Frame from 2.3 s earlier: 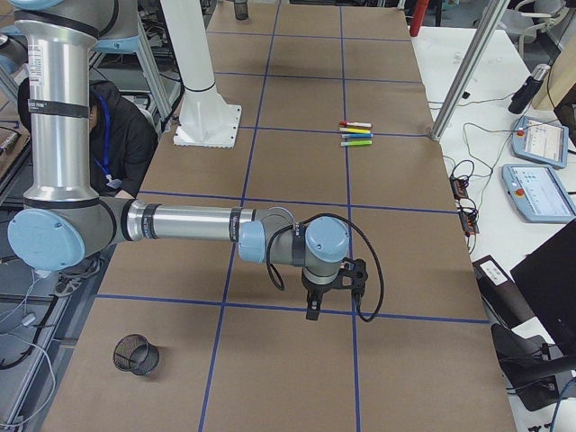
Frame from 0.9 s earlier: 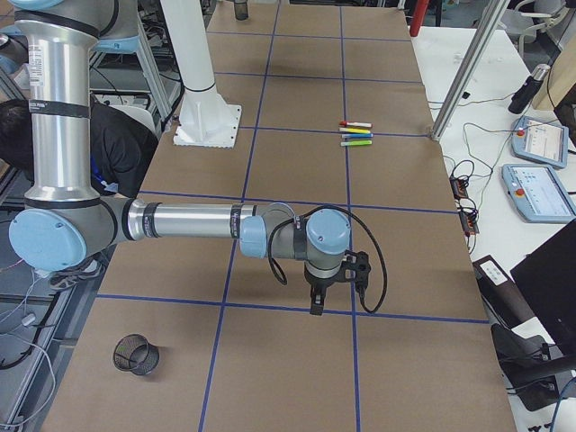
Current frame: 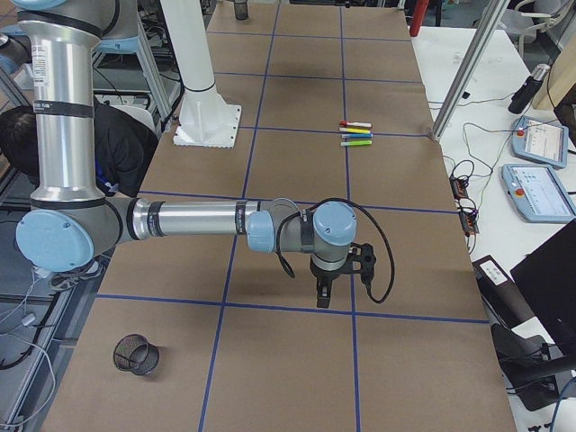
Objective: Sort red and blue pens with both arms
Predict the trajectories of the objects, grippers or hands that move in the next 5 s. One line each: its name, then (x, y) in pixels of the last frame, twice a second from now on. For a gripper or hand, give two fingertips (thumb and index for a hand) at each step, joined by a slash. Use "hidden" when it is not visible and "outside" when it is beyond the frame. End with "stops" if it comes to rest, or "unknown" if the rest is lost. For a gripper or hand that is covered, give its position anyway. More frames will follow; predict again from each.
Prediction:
right gripper: outside outside outside (353, 92)/(354, 89) (352, 109)/(353, 105) (351, 121)/(352, 116) (350, 123)/(350, 119) (348, 126)/(348, 121) (349, 125)/(349, 121) (349, 123)/(349, 120) (349, 115)/(349, 111)

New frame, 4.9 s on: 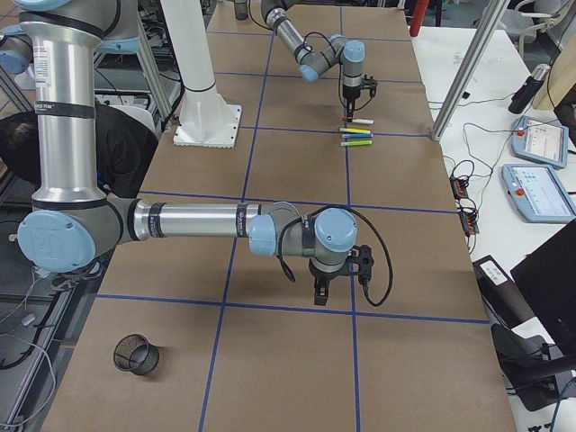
white pen with red cap: (357, 121) (355, 92) (353, 64) hidden hidden hidden hidden hidden hidden hidden hidden
left gripper: (320, 305)/(320, 300) (320, 304)/(321, 298) (321, 303)/(321, 297) (333, 262)/(334, 257) (347, 213)/(350, 210) (359, 176)/(363, 174) (364, 158)/(369, 156) (361, 144)/(366, 141) (358, 130)/(362, 126) (355, 128)/(359, 123) (353, 132)/(357, 128)
right gripper: (349, 122)/(349, 119) (348, 94)/(348, 91) (346, 65)/(346, 62) outside outside outside outside outside outside outside outside

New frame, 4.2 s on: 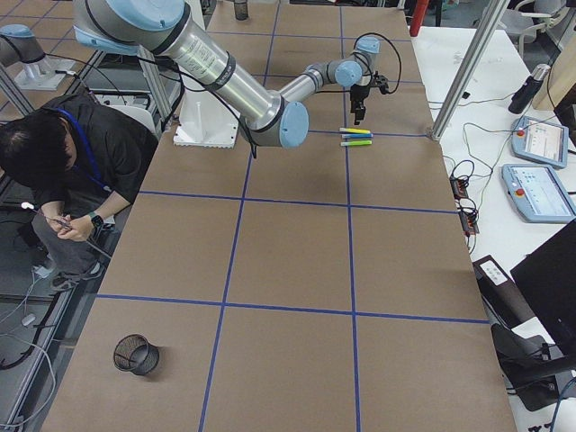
blue pen: (357, 136) (357, 136) (357, 136) (357, 136) (357, 136) (357, 136) (358, 135) (359, 134) (359, 134) (358, 137) (354, 160)
left gripper: (356, 125)/(361, 121) (354, 129)/(359, 125) (352, 134)/(356, 129) (351, 137)/(354, 132) (349, 138)/(352, 133) (348, 138)/(350, 134) (347, 138)/(349, 134) (347, 136)/(349, 133) (346, 136)/(348, 133) (344, 138)/(345, 134) (338, 160)/(339, 156)
hand on the left: (68, 220)/(67, 227) (68, 219)/(67, 227) (68, 219)/(67, 227) (68, 219)/(67, 227) (69, 219)/(67, 227) (69, 220)/(67, 227) (69, 221)/(67, 228) (70, 222)/(67, 229) (71, 226)/(70, 233) (74, 234)/(76, 240) (74, 240)/(77, 246)
hand on the right: (68, 226)/(59, 235) (67, 226)/(58, 235) (67, 226)/(58, 234) (67, 226)/(58, 234) (67, 227)/(58, 236) (68, 228)/(59, 237) (69, 229)/(59, 238) (69, 229)/(59, 238) (71, 226)/(63, 235) (75, 219)/(70, 228) (71, 206)/(71, 213)

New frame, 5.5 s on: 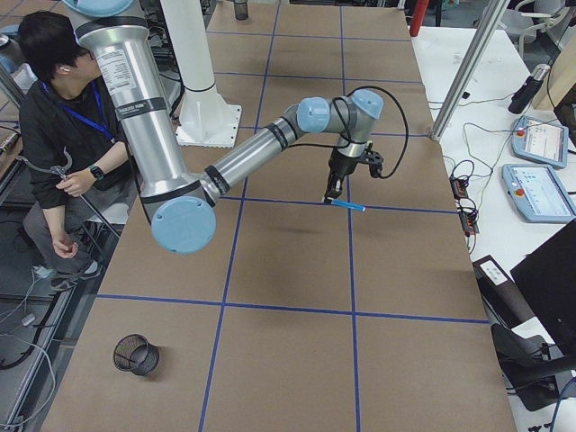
blue pen: (346, 204) (314, 231) (281, 258) (250, 284) (237, 286) (229, 288) stops
left gripper: (328, 203)/(329, 199) (294, 231)/(295, 227) (260, 260)/(260, 256) (226, 288)/(225, 283) (212, 287)/(209, 282) (203, 288)/(200, 282) stops

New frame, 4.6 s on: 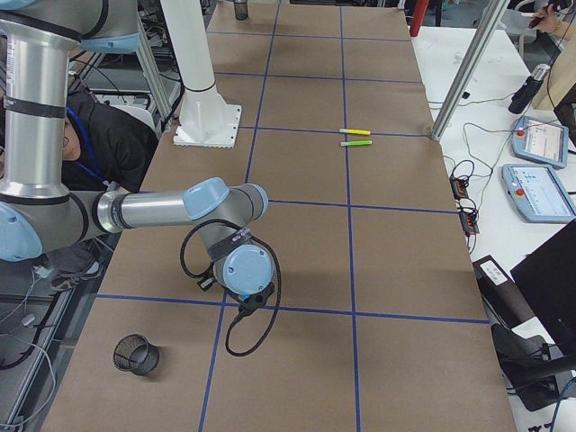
left gripper: (203, 290)/(199, 284) (202, 291)/(198, 285) (202, 291)/(198, 286) (179, 305)/(177, 300) (153, 322)/(151, 316) (126, 338)/(126, 333) (107, 352)/(105, 346) (93, 363)/(89, 357) (90, 369)/(86, 363) (87, 375)/(83, 368) (85, 379)/(82, 372)

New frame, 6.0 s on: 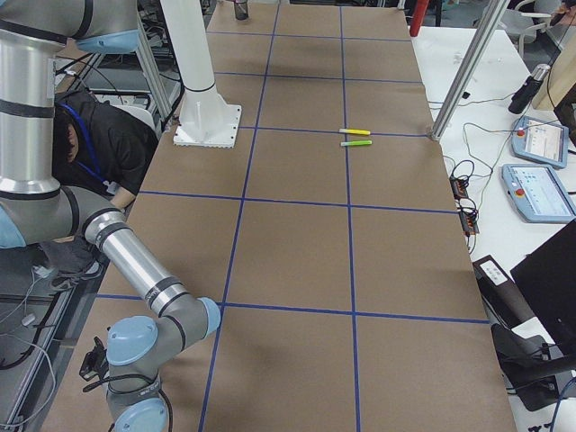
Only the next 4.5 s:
left gripper: (85, 379)/(87, 366) (150, 379)/(151, 367) (216, 378)/(214, 368) (278, 364)/(274, 355) (334, 318)/(327, 310) (341, 319)/(336, 311) (345, 323)/(343, 316) (345, 320)/(345, 314) (336, 298)/(336, 292) (329, 283)/(330, 278)
hand on the left: (73, 238)/(67, 241) outside outside outside (67, 222)/(67, 234) outside outside outside outside outside

